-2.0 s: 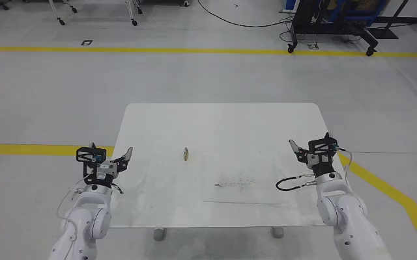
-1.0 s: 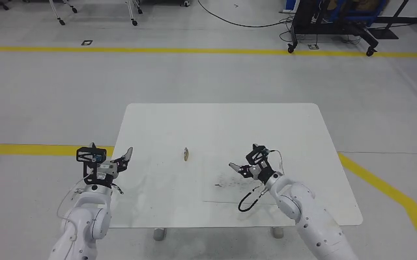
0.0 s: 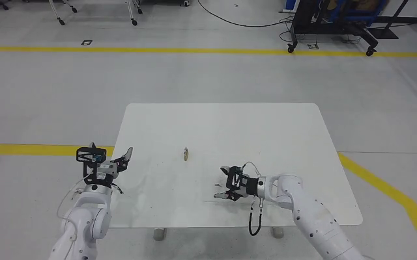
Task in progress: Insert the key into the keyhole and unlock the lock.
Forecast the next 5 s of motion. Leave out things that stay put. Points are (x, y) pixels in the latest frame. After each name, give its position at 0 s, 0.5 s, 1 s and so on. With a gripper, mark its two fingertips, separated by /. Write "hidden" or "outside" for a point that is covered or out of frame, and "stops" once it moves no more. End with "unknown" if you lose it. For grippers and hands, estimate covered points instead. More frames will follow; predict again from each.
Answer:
small silver key: (218, 185) (218, 184) (220, 178) (219, 174) (220, 171) (222, 165) (225, 160) (225, 154) (224, 148) (223, 143) (208, 146)
robot's left gripper: (94, 144)/(136, 149) (94, 144)/(136, 149) (94, 144)/(136, 149) (96, 144)/(138, 149) (151, 127)/(185, 147) (182, 133)/(206, 163) (189, 137)/(210, 166) (161, 122)/(193, 142) (163, 127)/(192, 145) (167, 124)/(175, 131) (188, 141)/(197, 147)
robot's right gripper: (215, 199)/(222, 168) (213, 189)/(214, 183) (217, 176)/(217, 176) (218, 174)/(218, 173) (218, 171)/(218, 171) (218, 166)/(218, 166) (223, 158)/(223, 158) (225, 150)/(226, 149) (224, 146)/(224, 146) (227, 134)/(227, 133) (215, 138)/(215, 138)

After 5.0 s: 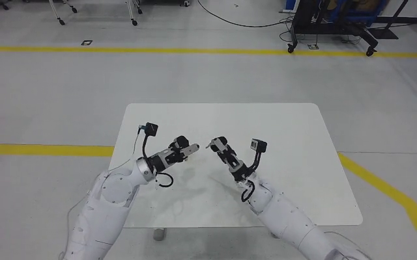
small silver key: (208, 146) (209, 142) (205, 142) (203, 144) (202, 145) (199, 141) (203, 148) (209, 162) (209, 165) (215, 161) (228, 149)
robot's left gripper: (188, 141)/(197, 147) (198, 144)/(204, 148) (203, 148)/(204, 149) (201, 147)/(205, 148) (202, 147)/(203, 147) (197, 138)/(197, 139) (198, 144)/(198, 144) (209, 163)/(209, 164) (211, 167)/(211, 168) (210, 166)/(210, 166) (193, 149)/(202, 154)
robot's right gripper: (215, 138)/(215, 138) (210, 136)/(210, 136) (207, 138)/(207, 138) (204, 141)/(204, 141) (204, 141)/(204, 141) (208, 141)/(202, 141) (203, 152)/(203, 149) (217, 165)/(217, 160) (212, 163)/(212, 162) (210, 166)/(210, 166) (222, 155)/(222, 155)

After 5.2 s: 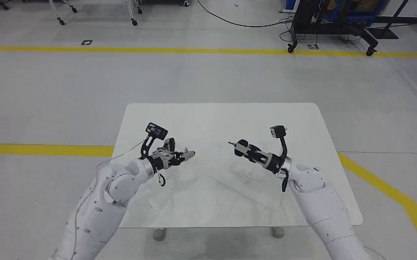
small silver key: (233, 144) (235, 143) (235, 143) (235, 143) (235, 143) (235, 143) (235, 143) (227, 142) (209, 136) (204, 137) (198, 137)
brass padlock: (186, 154) (186, 154) (186, 154) (186, 154) (186, 154) (186, 155) (192, 132) (191, 135) (187, 132) (189, 134) (188, 130)
robot's left gripper: (175, 142)/(196, 154) (170, 146)/(198, 164) (176, 145)/(202, 160) (185, 148)/(193, 153) (189, 150)/(191, 152) (187, 151)/(187, 151) (192, 126)/(192, 126) (192, 127)/(192, 127) (189, 124)/(189, 124) (191, 128)/(191, 128) (189, 124)/(189, 123)
robot's right gripper: (234, 145)/(234, 145) (236, 144)/(236, 144) (236, 144)/(236, 144) (236, 144)/(236, 144) (236, 144)/(236, 144) (236, 144)/(236, 144) (236, 144)/(236, 144) (228, 142)/(228, 142) (211, 137)/(211, 137) (204, 140)/(204, 140) (200, 139)/(200, 139)

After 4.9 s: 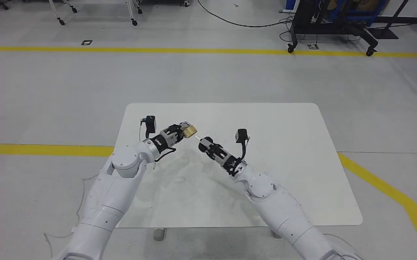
small silver key: (199, 138) (196, 137) (195, 137) (195, 136) (196, 136) (194, 137) stops
robot's left gripper: (190, 124)/(190, 123) (190, 124)/(190, 124) (190, 125)/(190, 124) (191, 125)/(191, 125) (188, 127)/(188, 127) (194, 132)/(194, 131) (194, 131)/(194, 131) (192, 130)/(192, 130) (193, 130)/(193, 130) (188, 121)/(188, 121) (192, 124)/(192, 124)
robot's right gripper: (200, 139)/(200, 139) (197, 136)/(197, 136) (195, 137)/(195, 137) (194, 134)/(195, 135) (204, 130)/(202, 136) (196, 135)/(192, 136) (192, 136)/(192, 136) (196, 133)/(196, 133) (197, 134)/(197, 134) (204, 131)/(202, 134) (212, 125)/(195, 146)

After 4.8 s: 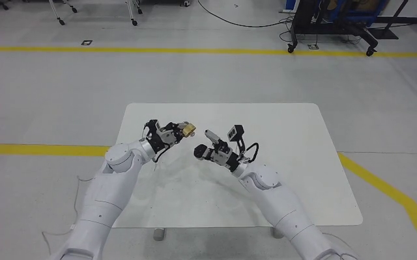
small silver key: (192, 133) (194, 136) (194, 138) (193, 135) (191, 133) (193, 130) (196, 128) (199, 125) (205, 137) (212, 153) (218, 169)
brass padlock: (187, 129) (190, 131) (190, 133) (188, 129) (187, 126) (187, 125) (189, 123) (190, 122) (198, 133) (207, 147) (217, 161)
robot's left gripper: (190, 123)/(190, 122) (193, 125)/(193, 125) (195, 126)/(194, 126) (191, 120)/(191, 120) (188, 118)/(188, 118) (192, 121)/(192, 120) (191, 120)/(191, 119) (187, 118)/(187, 118) (210, 137)/(210, 137) (225, 160)/(225, 160) (197, 143)/(218, 141)
robot's right gripper: (208, 130)/(195, 150) (199, 131)/(192, 142) (194, 137)/(193, 138) (195, 136)/(194, 137) (198, 131)/(193, 136) (194, 133)/(193, 134) (201, 126)/(200, 126) (220, 117)/(205, 129) (309, 111)/(267, 118) stops

